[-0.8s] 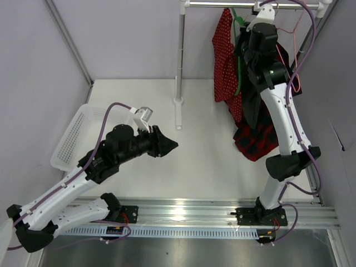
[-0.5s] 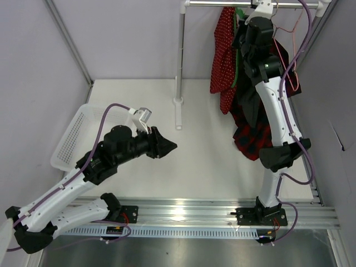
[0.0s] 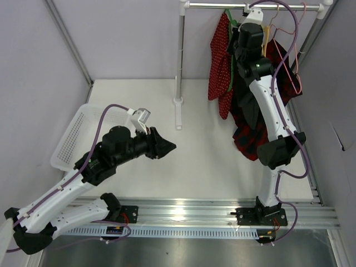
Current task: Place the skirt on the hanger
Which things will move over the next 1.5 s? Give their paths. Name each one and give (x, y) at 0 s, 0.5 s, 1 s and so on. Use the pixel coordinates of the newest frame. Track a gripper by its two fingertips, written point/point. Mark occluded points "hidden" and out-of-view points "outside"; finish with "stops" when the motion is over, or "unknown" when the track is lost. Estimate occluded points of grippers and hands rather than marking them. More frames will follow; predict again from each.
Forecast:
red polka-dot skirt: (221, 67) (224, 67) (229, 72) (230, 73)
green hanger: (232, 47) (234, 47) (238, 49) (239, 49)
robot's right gripper: (233, 40)/(233, 40) (232, 40)/(235, 41) (228, 41)/(246, 45) (237, 70)/(257, 76)

